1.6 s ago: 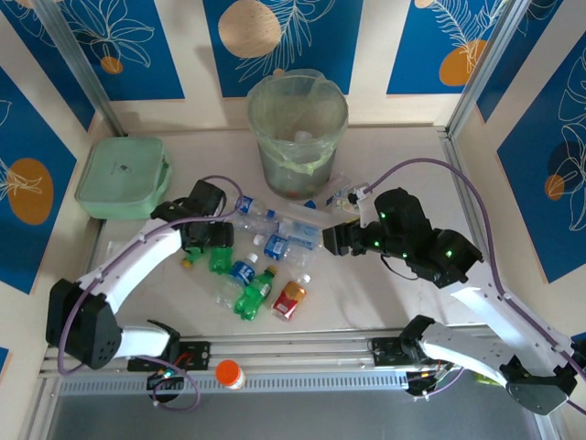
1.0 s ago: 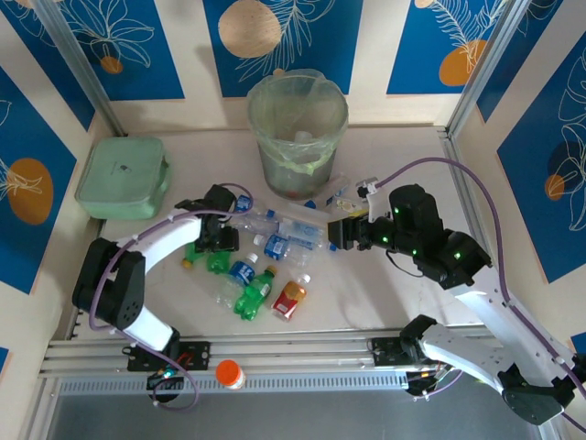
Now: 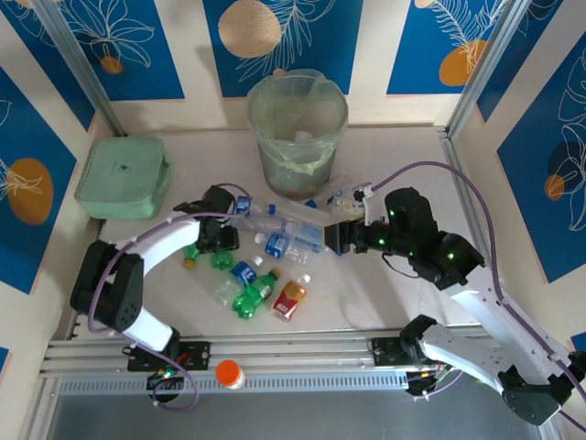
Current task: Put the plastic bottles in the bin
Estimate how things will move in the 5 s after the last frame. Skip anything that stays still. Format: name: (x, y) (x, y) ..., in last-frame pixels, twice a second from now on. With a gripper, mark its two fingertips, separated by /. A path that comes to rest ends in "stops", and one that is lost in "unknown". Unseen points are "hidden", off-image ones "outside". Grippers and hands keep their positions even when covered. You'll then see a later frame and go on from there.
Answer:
green bottle with yellow cap: (223, 241) (227, 222) (232, 203) (245, 157) (272, 104) (296, 95) (302, 105) (304, 112) hidden hidden hidden
robot's left gripper: (214, 247)/(231, 245) (201, 230)/(219, 226) (220, 210)/(238, 210) (238, 161)/(255, 164) (270, 104)/(287, 105) (296, 100)/(312, 100) (297, 109)/(313, 109) (296, 115)/(317, 116) (292, 106)/(316, 107) (269, 87)/(297, 90) (234, 184)/(257, 188)
robot's right gripper: (324, 229)/(345, 222) (325, 230)/(345, 223) (325, 231)/(345, 225) (332, 220)/(352, 218) (337, 215)/(357, 214) (338, 214)/(358, 214) (337, 217)/(357, 217) (337, 218)/(357, 219) (335, 214)/(355, 214) (331, 218)/(352, 216) (314, 242)/(335, 239)

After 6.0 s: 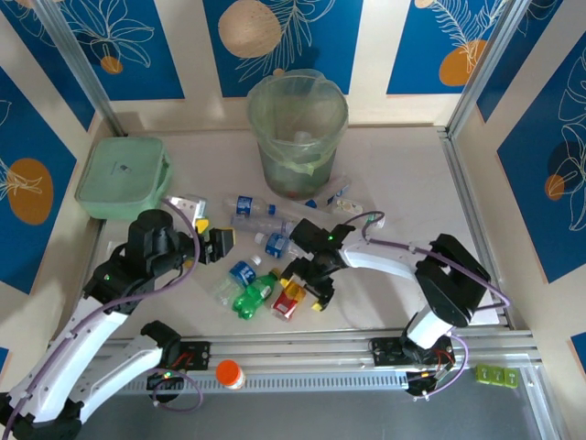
bottle with red and gold label: (290, 298) (290, 298) (290, 298) (296, 285) (310, 256) (310, 215) (298, 170) (286, 125) (286, 123) (289, 133) (291, 139)
robot's left gripper: (209, 222)/(233, 230) (209, 222)/(232, 230) (209, 222)/(232, 230) (209, 222)/(232, 230) (207, 210)/(230, 217) (214, 191)/(237, 197) (211, 187)/(236, 192) stops
robot's right gripper: (289, 287)/(313, 304) (285, 289)/(304, 305) (287, 291)/(301, 303) (292, 280)/(307, 291) (306, 249)/(321, 258) (321, 177)/(337, 184) (315, 90)/(330, 97) (284, 106)/(298, 111) (271, 125)/(291, 129) (277, 116)/(302, 120) (298, 98)/(326, 102)

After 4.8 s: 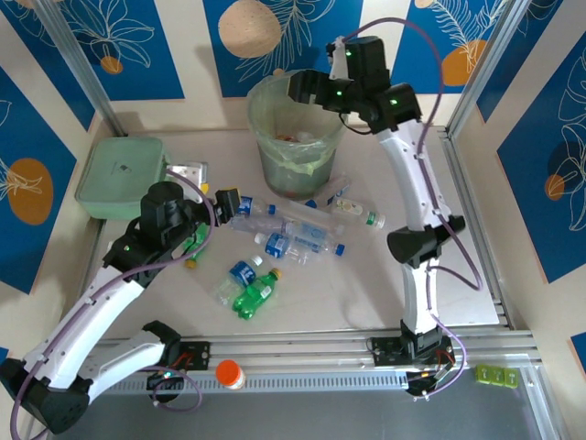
green bottle with yellow cap: (195, 239) (195, 239) (195, 239) (196, 237) (197, 234) (198, 231) (206, 218) (215, 204) (229, 172) (251, 107) (278, 98)
robot's left gripper: (207, 185)/(234, 188) (213, 193)/(239, 194) (179, 213)/(210, 203) (175, 230)/(207, 224) (188, 237)/(209, 234) (190, 233)/(208, 230) (188, 215)/(204, 208) (210, 200)/(223, 193) (229, 167)/(239, 162) (250, 88)/(263, 83) (274, 94)/(289, 91)
robot's right gripper: (292, 89)/(319, 94) (305, 148)/(333, 148) (324, 220)/(351, 217) (320, 233)/(345, 230) (316, 236)/(340, 234) (317, 236)/(341, 234) (320, 237)/(344, 235) (319, 231)/(344, 230) (322, 227)/(348, 225) (335, 209)/(360, 212) (333, 207)/(358, 211)

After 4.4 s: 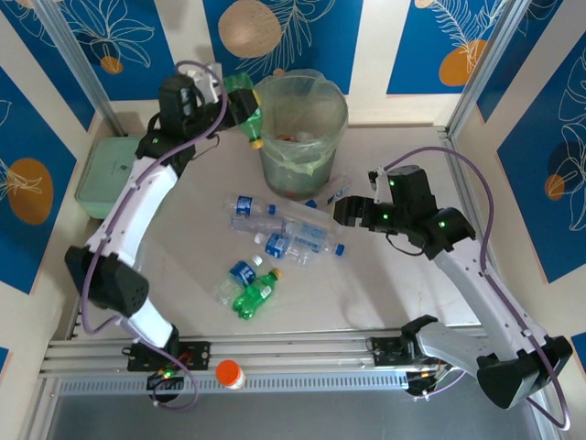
green bottle with yellow cap: (245, 110) (276, 94) (290, 116) (304, 138) (311, 140) stops
robot's left gripper: (246, 103)/(258, 98) (270, 85)/(285, 81) (282, 111)/(300, 110) (283, 117)/(307, 117) (275, 97)/(305, 97) (252, 100)/(283, 102) (229, 195)/(255, 199) (200, 218)/(229, 222) (178, 217)/(211, 218) (174, 216)/(207, 217) (171, 216)/(205, 217)
robot's right gripper: (337, 211)/(363, 214) (333, 207)/(358, 211) (334, 206)/(359, 210) (335, 205)/(360, 208) (338, 202)/(363, 206) (337, 207)/(362, 209) (315, 225)/(339, 223) (285, 252)/(311, 246) (255, 275)/(281, 270) (262, 274)/(287, 284) (254, 277)/(279, 295)

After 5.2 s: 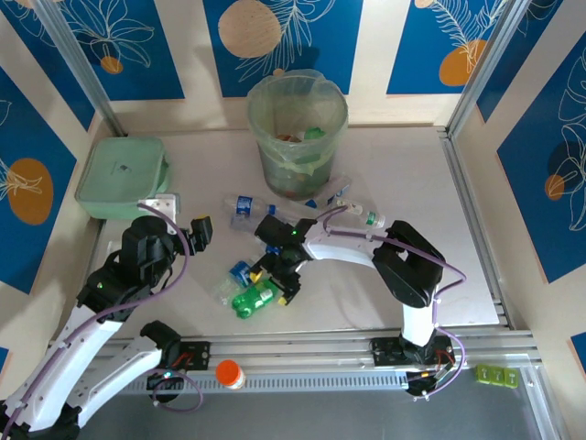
green bottle with yellow cap: (257, 296) (259, 297) (261, 291) (276, 261) (306, 201) (311, 126) (299, 116) (290, 123) (294, 133) stops
clear bottle with blue label and white cap: (237, 280) (232, 275) stops
robot's left gripper: (171, 216)/(205, 217) (171, 216)/(204, 217) (171, 216)/(205, 217) (182, 214)/(214, 215) (222, 206)/(247, 214) (216, 205)/(243, 214) (215, 202)/(242, 211) (213, 202)/(240, 209) (208, 201)/(236, 207) (204, 202)/(233, 208) (197, 204)/(227, 208)
robot's right gripper: (259, 282)/(280, 299) (261, 285)/(278, 300) (267, 282)/(281, 293) (275, 257)/(291, 268) (308, 198)/(324, 208) (318, 99)/(333, 108) (300, 101)/(313, 108) (285, 109)/(299, 115) (280, 113)/(302, 120) (283, 107)/(310, 116) (301, 91)/(331, 98)

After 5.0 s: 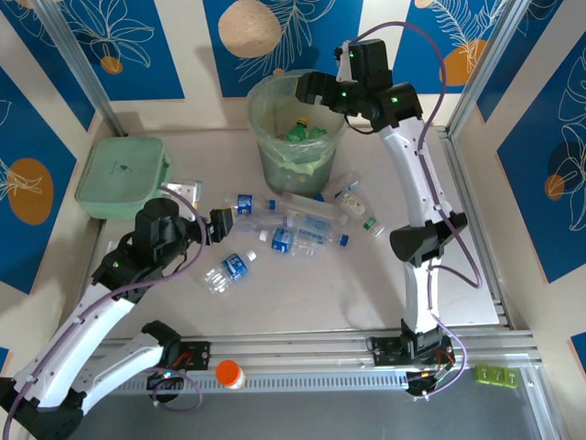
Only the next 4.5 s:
clear bottle with blue label and white cap: (229, 272) (229, 272) (229, 272) (239, 275) (234, 280) (237, 280) (239, 255) (244, 227) (254, 215) (253, 208)
robot's left gripper: (196, 204)/(226, 208) (197, 237)/(230, 241) (201, 262)/(235, 265) (219, 261)/(250, 265) (222, 274)/(251, 276) (232, 274)/(252, 276) (234, 244)/(253, 245) (241, 207)/(257, 207) (252, 197)/(262, 197) (253, 191)/(260, 190)
robot's right gripper: (301, 91)/(332, 98) (289, 159)/(322, 155) (306, 194)/(335, 187) (312, 198)/(340, 193) (311, 199)/(338, 194) (314, 201)/(340, 196) (314, 201)/(340, 197) (290, 209)/(312, 201) (274, 226)/(285, 213) (262, 231)/(270, 218)

